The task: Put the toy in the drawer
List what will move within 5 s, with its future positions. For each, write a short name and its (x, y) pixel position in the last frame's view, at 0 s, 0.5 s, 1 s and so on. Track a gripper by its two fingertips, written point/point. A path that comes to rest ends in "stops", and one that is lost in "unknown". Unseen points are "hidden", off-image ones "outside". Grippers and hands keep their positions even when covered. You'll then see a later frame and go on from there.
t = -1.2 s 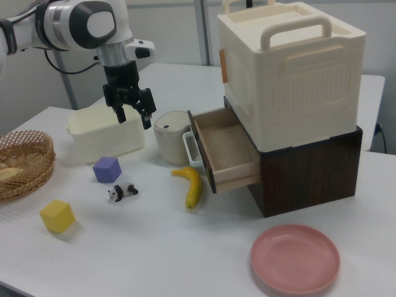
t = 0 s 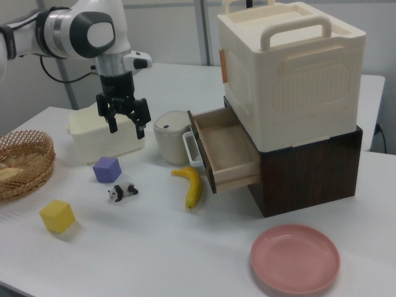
toy panda: (123, 192) (123, 192) (123, 192) (123, 192) (124, 188) (126, 184) (138, 161) (156, 127) (187, 126) (221, 136) (230, 140)
gripper: (141, 138)/(116, 133) (128, 159)/(106, 153) (128, 185)/(111, 179) (130, 191)/(114, 184) (128, 193)/(115, 187) (129, 195)/(121, 192) (124, 154)/(116, 151) (147, 128)/(138, 124) (213, 122)/(204, 117) (231, 140)/(222, 135) (236, 144)/(227, 138)

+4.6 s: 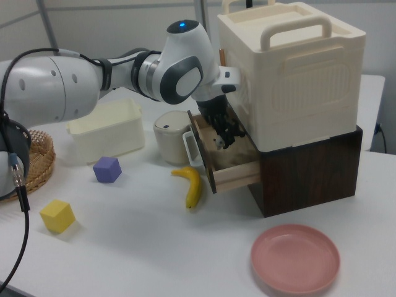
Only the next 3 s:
toy panda: (229, 138) (231, 141) (233, 145) stops
gripper: (232, 142)/(223, 137) (236, 145)/(227, 140) (238, 150)/(226, 142) (236, 139)/(216, 128) (186, 113)/(166, 103) (133, 124)/(110, 117) (131, 130)/(107, 124)

